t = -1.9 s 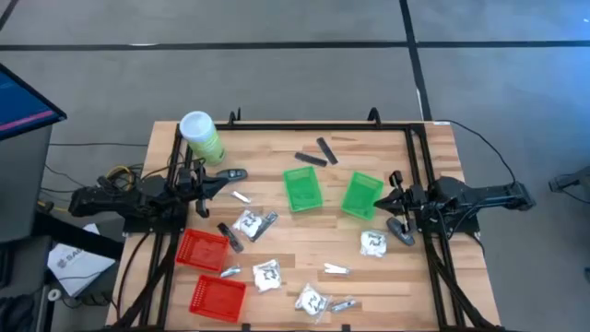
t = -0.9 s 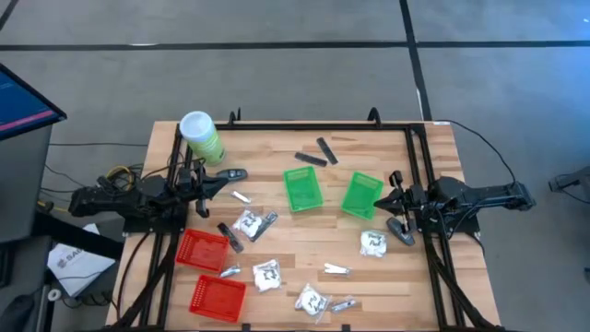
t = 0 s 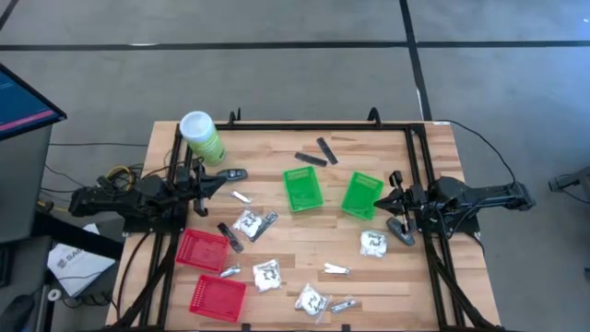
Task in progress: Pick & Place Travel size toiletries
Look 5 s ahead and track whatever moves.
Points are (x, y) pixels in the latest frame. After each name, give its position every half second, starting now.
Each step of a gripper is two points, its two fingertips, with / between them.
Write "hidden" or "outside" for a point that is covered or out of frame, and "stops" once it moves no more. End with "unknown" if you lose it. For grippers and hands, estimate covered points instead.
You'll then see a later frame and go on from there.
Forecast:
robot's left gripper: (228, 178)/(228, 178) (206, 163)/(206, 163) (211, 164)/(211, 164) (221, 165)/(221, 165) (227, 179)/(227, 179) (238, 175)/(238, 175) (261, 183)/(261, 183) (259, 183)/(259, 183) (263, 197)/(263, 197) (263, 198)/(263, 198) (263, 191)/(263, 191)
robot's right gripper: (373, 204)/(373, 204) (403, 175)/(403, 175) (429, 163)/(429, 163) (430, 161)/(429, 160) (433, 163)/(424, 159) (423, 159)/(422, 159) (411, 155)/(411, 155) (414, 154)/(414, 153) (397, 173)/(396, 168) (390, 174)/(390, 168) (392, 158)/(391, 156)

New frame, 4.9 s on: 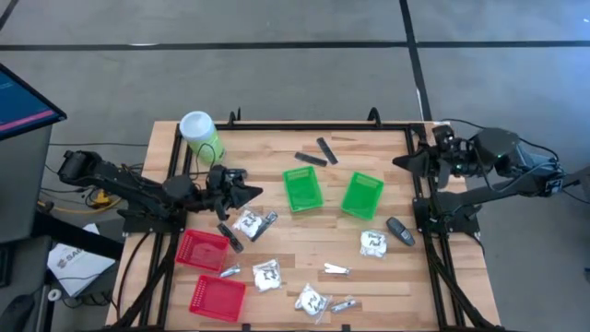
robot's left gripper: (263, 191)/(263, 191) (264, 193)/(264, 193) (271, 195)/(271, 195) (263, 199)/(263, 199) (245, 176)/(245, 176) (227, 172)/(227, 172) (228, 170)/(228, 170) (229, 173)/(229, 173) (236, 183)/(236, 183) (235, 172)/(235, 172) (233, 179)/(233, 179)
robot's right gripper: (391, 162)/(390, 161) (382, 164)/(384, 160) (353, 173)/(356, 170) (335, 159)/(339, 157) (316, 142)/(320, 138) (306, 137)/(310, 134) (305, 142)/(308, 138) (305, 143)/(308, 139) (304, 148)/(306, 144) stops

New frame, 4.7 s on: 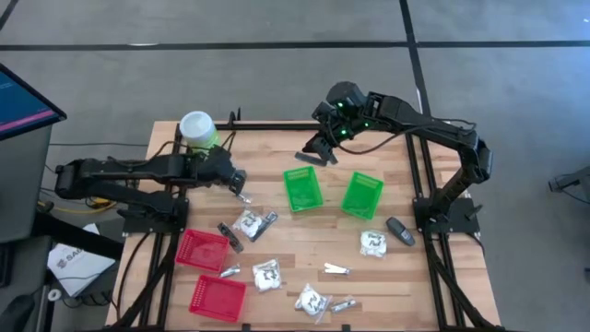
dark gray oblong case: (231, 174) hidden hidden hidden hidden hidden hidden hidden hidden (236, 188) (238, 192)
robot's left gripper: (235, 169)/(235, 169) (231, 182)/(231, 182) (226, 169)/(226, 169) (225, 171)/(225, 171) (234, 181)/(234, 181) (246, 185)/(246, 185) (255, 186)/(256, 192) (246, 178)/(250, 194) (243, 178)/(247, 194) (247, 183)/(251, 198) (248, 187)/(253, 197)

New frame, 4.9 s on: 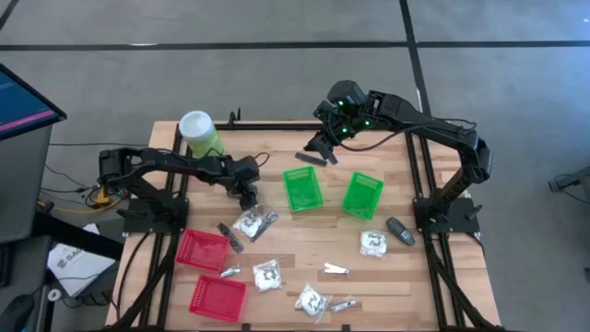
dark gray oblong case: (238, 192) (239, 194) (239, 197) hidden hidden hidden hidden hidden hidden (206, 246) (206, 246)
robot's left gripper: (247, 186)/(254, 198) (249, 187)/(255, 195) (249, 187)/(254, 195) (252, 181)/(257, 188) (248, 198)/(250, 207) (229, 225)/(229, 237) (217, 240)/(216, 252) (221, 242)/(219, 254) (216, 240)/(215, 256) (216, 236)/(216, 249) (231, 222)/(232, 225)

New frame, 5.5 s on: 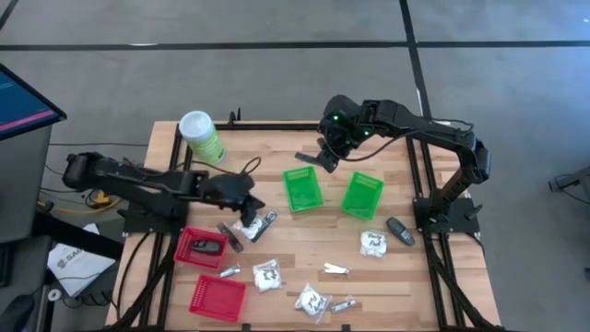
green plastic basket: (302, 189) (302, 189) (302, 189) (302, 189) (302, 189) (302, 189) (302, 189) (302, 189) (302, 188) (300, 183) (288, 171)
robot's left gripper: (265, 205)/(265, 205) (294, 192)/(294, 192) (295, 197)/(295, 197) (309, 201)/(309, 201) (315, 210)/(315, 214) (312, 209)/(312, 210) (308, 198)/(310, 212) (302, 199)/(303, 210) (299, 204)/(299, 210) (294, 203)/(294, 204) (282, 194)/(282, 194)
robot's right gripper: (319, 161)/(319, 161) (322, 172)/(322, 172) (338, 194)/(338, 194) (341, 194)/(341, 194) (350, 189)/(350, 189) stops

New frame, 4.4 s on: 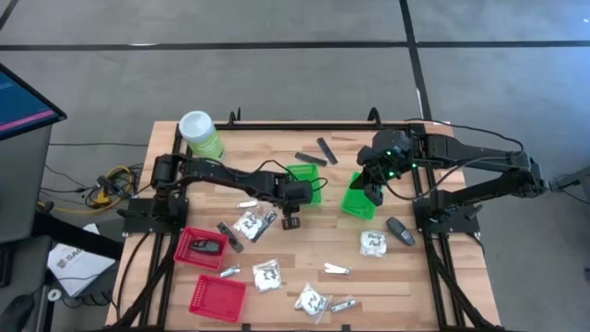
green plastic basket: (302, 185) (290, 173) (278, 161) (265, 148) stops
green plastic basket: (362, 196) (362, 196) (362, 196) (362, 196) (362, 196) (362, 196) (362, 196) (363, 192) (360, 170) (356, 155) (351, 148)
robot's left gripper: (296, 205)/(296, 205) (284, 197)/(284, 197) (270, 178)/(270, 179) (256, 166)/(256, 167) (256, 156)/(258, 162) (270, 146)/(275, 154) (281, 163)/(285, 171) stops
robot's right gripper: (350, 187)/(350, 187) (350, 187)/(350, 187) (350, 187)/(350, 187) (350, 187)/(350, 187) (351, 188)/(351, 188) (359, 216)/(359, 216) (353, 224)/(353, 224) (364, 217)/(364, 217) (365, 197)/(365, 197) (359, 179)/(359, 179) (350, 170)/(350, 170)

